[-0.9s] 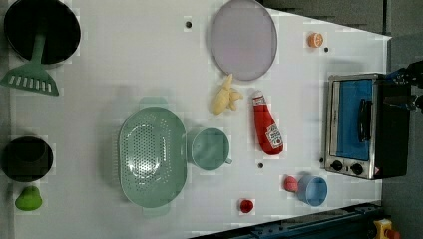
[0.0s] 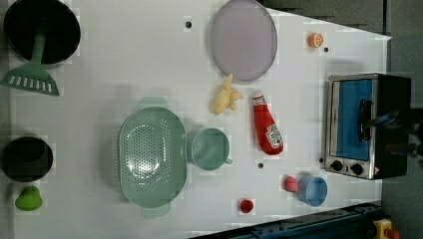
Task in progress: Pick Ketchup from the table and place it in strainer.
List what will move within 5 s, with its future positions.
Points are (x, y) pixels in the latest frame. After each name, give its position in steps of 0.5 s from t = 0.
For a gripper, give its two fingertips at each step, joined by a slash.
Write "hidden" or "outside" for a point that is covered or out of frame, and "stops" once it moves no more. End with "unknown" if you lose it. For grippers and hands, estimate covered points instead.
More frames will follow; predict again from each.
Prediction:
red ketchup bottle: (266, 126) (266, 126) (266, 126) (266, 126) (266, 126) (271, 127) (285, 129) (318, 119) (278, 132) (206, 161) (158, 176)
black two-finger gripper: (367, 123)/(384, 149) (319, 142)/(344, 148) (294, 133)/(312, 137) (272, 132)/(286, 134) (265, 128)/(277, 131) (265, 127)/(276, 130) (280, 131)/(290, 132) (313, 123)/(327, 126) (271, 138)/(283, 144) (198, 166)/(208, 176) (148, 182)/(157, 191)

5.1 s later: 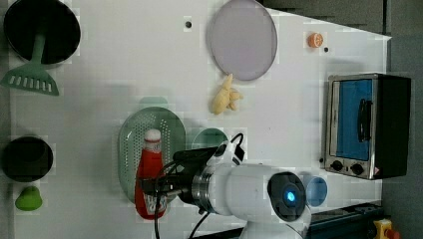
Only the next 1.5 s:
red ketchup bottle: (151, 178) (148, 161) stops
black two-finger gripper: (139, 184)/(148, 193) (152, 161)/(169, 168) (223, 107)/(248, 122) (294, 73)/(322, 96)

